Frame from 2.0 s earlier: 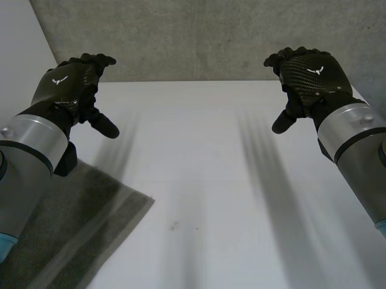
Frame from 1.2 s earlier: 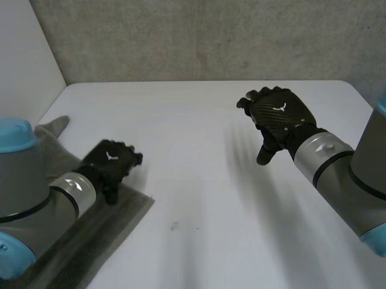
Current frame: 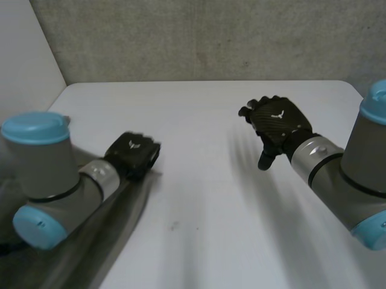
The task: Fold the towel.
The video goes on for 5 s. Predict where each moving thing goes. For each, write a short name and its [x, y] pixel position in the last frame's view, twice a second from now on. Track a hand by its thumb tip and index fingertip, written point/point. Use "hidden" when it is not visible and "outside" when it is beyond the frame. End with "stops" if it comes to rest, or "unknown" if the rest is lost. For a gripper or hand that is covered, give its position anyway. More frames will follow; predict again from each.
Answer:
gray towel: [66, 214] [136, 193] [136, 193] [136, 193] [136, 193] [136, 187] [158, 169] [175, 161] [177, 160] [177, 160] [180, 157]
left hand: [139, 177]/[157, 154] [241, 158]/[264, 122] [150, 159]/[171, 105] [86, 170]/[101, 117] [85, 172]/[99, 118] [85, 174]/[99, 119] [84, 179]/[99, 126] [94, 199]/[109, 165] [101, 212]/[114, 183] [103, 204]/[114, 173] [98, 182]/[112, 156]
right hand: [262, 168]/[239, 113] [305, 133]/[291, 78] [259, 193]/[234, 138] [189, 270]/[150, 218] [176, 284]/[138, 238] [180, 269]/[151, 233] [252, 188]/[237, 165] [297, 151]/[287, 133] [300, 153]/[291, 135] [299, 157]/[289, 138] [297, 160]/[288, 141]

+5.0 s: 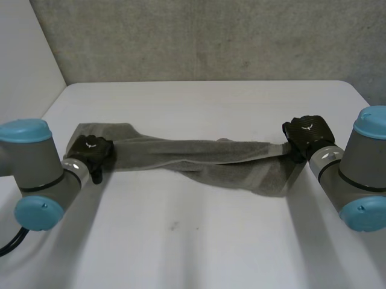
gray towel: [180, 157] [182, 157] [182, 158] [182, 159] [183, 160] [194, 157] [195, 128] [201, 87] [211, 139] [217, 179] [216, 176]
left hand: [98, 182]/[112, 156] [101, 165]/[112, 151] [96, 178]/[114, 151] [92, 191]/[116, 152] [94, 191]/[107, 168] [74, 147]/[87, 130] [56, 98]/[73, 87] [52, 39]/[69, 33] [70, 128]/[85, 115] [86, 195]/[99, 175] [94, 176]/[108, 145]
right hand: [297, 160]/[288, 141] [297, 160]/[287, 141] [302, 154]/[291, 137] [306, 149]/[295, 132] [303, 157]/[292, 141] [330, 155]/[315, 139] [369, 107]/[346, 95] [380, 40]/[361, 34] [382, 130]/[361, 118] [380, 200]/[357, 182] [363, 193]/[341, 166]

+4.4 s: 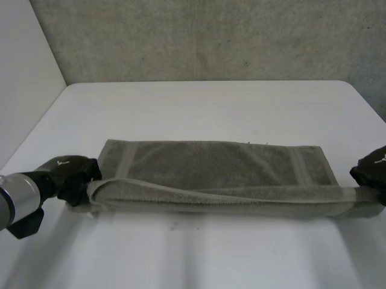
gray towel: [218, 180] [216, 177] [215, 173] [213, 170] [212, 169] [232, 172] [228, 172] [195, 175] [195, 175] [204, 175] [195, 178]
left hand: [84, 199]/[97, 181] [93, 180]/[106, 151] [101, 161]/[116, 121] [109, 143]/[125, 91] [112, 163]/[132, 117] [106, 160]/[124, 113] [102, 153]/[122, 100] [118, 160]/[138, 107] [191, 184]/[214, 128] [160, 182]/[178, 128] [126, 178]/[139, 123]
right hand: [384, 202]/[361, 185] [367, 194]/[345, 169] [350, 187]/[329, 154] [333, 180]/[312, 138] [334, 192]/[321, 171] [369, 181]/[356, 162] [276, 130]/[255, 101] [179, 193]/[145, 157] [258, 214]/[236, 167] [268, 190]/[249, 156] [216, 200]/[191, 176]

